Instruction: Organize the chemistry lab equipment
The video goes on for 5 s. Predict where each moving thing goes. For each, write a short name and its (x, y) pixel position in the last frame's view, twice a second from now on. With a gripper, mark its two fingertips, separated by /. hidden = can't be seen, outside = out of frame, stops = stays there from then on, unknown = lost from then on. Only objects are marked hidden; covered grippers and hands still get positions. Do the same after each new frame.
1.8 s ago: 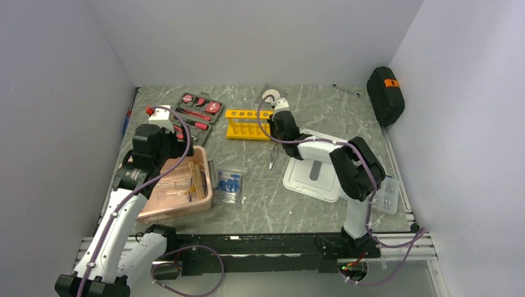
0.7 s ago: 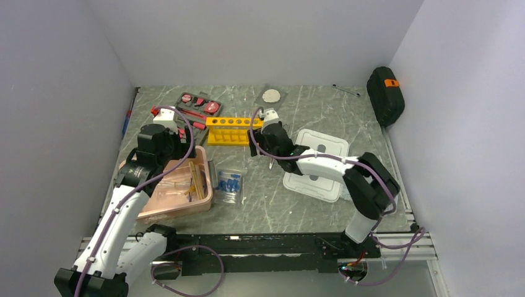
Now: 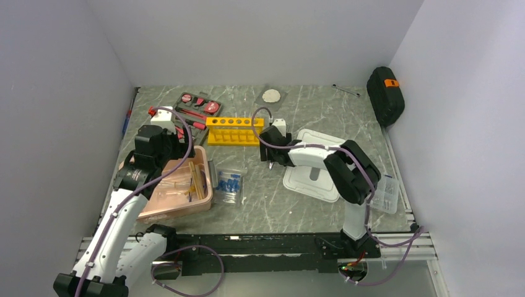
metal crucible tongs: (273, 149) (276, 150) (281, 153) (291, 158) (281, 146) (258, 148) (250, 149) (244, 148) (203, 141) (166, 136) (159, 139)
robot's left gripper: (167, 141)/(193, 141) (166, 141)/(192, 141) (167, 141)/(193, 141) (172, 139)/(197, 140) (217, 133)/(235, 138) (232, 128)/(247, 131) (236, 136)/(245, 136) (242, 138)/(242, 138) (193, 126)/(193, 126) (158, 132)/(158, 132) (146, 133)/(146, 133)
robot's right gripper: (266, 154)/(283, 153) (270, 150)/(277, 150) (278, 155)/(282, 155) (287, 158)/(290, 158) (283, 152)/(286, 151) (261, 165)/(264, 163) (256, 166)/(259, 164) (255, 168)/(258, 164) (256, 163)/(277, 151) (264, 164)/(285, 153) (264, 165)/(285, 154)

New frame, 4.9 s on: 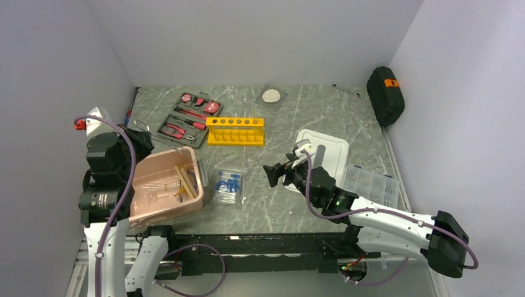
metal crucible tongs: (159, 138) (163, 153) (162, 164) (160, 168) (161, 167) (163, 166) (164, 166) (164, 166) (163, 170) (162, 180) (162, 187)
robot's left gripper: (148, 132)/(148, 132) (146, 144)/(146, 144) (155, 155)/(156, 154) (148, 176)/(162, 160) (139, 174)/(158, 155) (136, 147)/(162, 138) (133, 144)/(153, 138) (137, 147)/(149, 142) (135, 155)/(143, 152) (131, 169)/(142, 164) (124, 177)/(146, 165)

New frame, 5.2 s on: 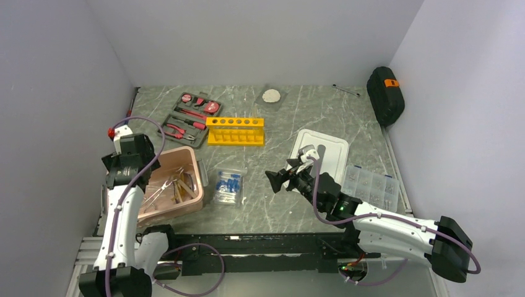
bag of blue-capped tubes: (229, 187) (229, 187) (229, 187) (229, 187) (230, 189) (234, 189) (234, 189) (223, 173) (183, 175) (175, 186) (180, 190)
robot's left gripper: (123, 175)/(147, 163) (162, 139)/(191, 138) (228, 158)/(251, 167) (220, 177)/(242, 183) (222, 184)/(244, 188) (224, 185)/(246, 191) (228, 184)/(247, 189) (228, 165)/(246, 171) (165, 156)/(185, 153) (170, 183)/(188, 179) (173, 182)/(192, 178)
robot's right gripper: (266, 171)/(286, 159) (269, 170)/(291, 161) (296, 157)/(319, 156) (298, 160)/(320, 161) stops

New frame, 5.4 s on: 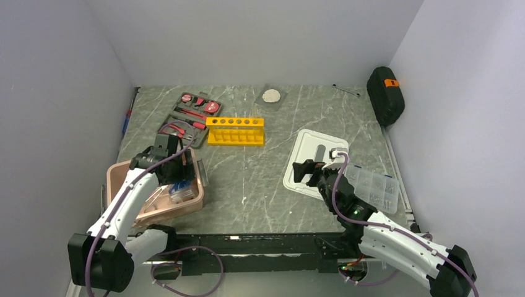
metal crucible tongs: (161, 192) (161, 192) (161, 192) (161, 189) (169, 187) (190, 180) (211, 171) (222, 165) stops
pink plastic bin: (157, 185) (157, 185) (157, 185) (159, 181) (169, 179) (192, 172) (215, 162) (228, 157) (231, 154) stops
bag of blue-capped tubes: (181, 190) (181, 189) (181, 189) (185, 188) (195, 187) (215, 179) (235, 169) (247, 164) (252, 161) stops
robot's left gripper: (170, 182)/(192, 177) (173, 168)/(195, 163) (195, 171)/(203, 170) (199, 172)/(202, 172) (213, 174)/(215, 173) (236, 167)/(238, 166) (261, 158)/(264, 157) (270, 154)/(273, 154) (269, 151)/(281, 150) (244, 137)/(266, 139) (175, 133)/(200, 132)
robot's right gripper: (294, 162)/(316, 162) (292, 163)/(314, 164) (292, 163)/(314, 164) (292, 163)/(314, 164) (292, 163)/(314, 164) (294, 163)/(315, 164) (300, 162)/(322, 164) (303, 162)/(325, 165) (301, 161)/(324, 164) (309, 150)/(332, 158) (306, 167)/(325, 172)

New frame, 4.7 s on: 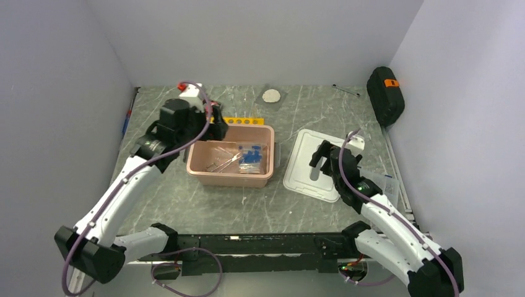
white plastic lid: (317, 165) (317, 165) (317, 165) (318, 164) (325, 161) (321, 155) (317, 153) (309, 160) stops
robot's left gripper: (203, 124)/(227, 126) (167, 137)/(192, 135) (163, 136)/(189, 135) (162, 137)/(188, 135) (162, 137)/(188, 135) (161, 136)/(187, 135) (173, 134)/(198, 132) (232, 133)/(251, 134) (245, 133)/(265, 136) (208, 125)/(231, 129) (192, 133)/(217, 138)
robot's right gripper: (314, 154)/(336, 163) (296, 174)/(311, 176) (282, 173)/(292, 173) (286, 175)/(294, 175) (294, 167)/(301, 167) (297, 165)/(297, 165) (300, 156)/(301, 156) (300, 153)/(300, 153) (313, 158)/(321, 160) (326, 161)/(339, 164) (328, 162)/(335, 164)

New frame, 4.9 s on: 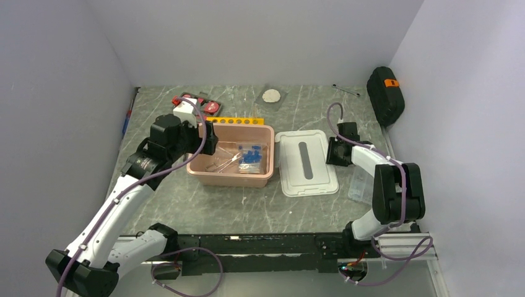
white plastic lid: (306, 162) (306, 160) (306, 158) (308, 154) (307, 153) (308, 149) (307, 146) (308, 144) (288, 154) (265, 177) (260, 178)
robot's left gripper: (193, 133)/(217, 138) (189, 134)/(214, 139) (199, 134)/(222, 139) (224, 132)/(245, 138) (263, 132)/(282, 137) (275, 132)/(293, 135) (282, 139)/(295, 140) (293, 139)/(296, 139) (282, 145)/(284, 146) (258, 170)/(260, 172) (249, 173)/(250, 175)
robot's right gripper: (328, 162)/(335, 163) (329, 160)/(332, 161) (328, 161)/(332, 162) (331, 163)/(334, 165) (328, 163)/(331, 164) (329, 159)/(331, 161) (328, 156)/(331, 157) (328, 155)/(331, 156) (330, 137)/(347, 140) (300, 151)/(312, 143) (288, 164)/(291, 157)

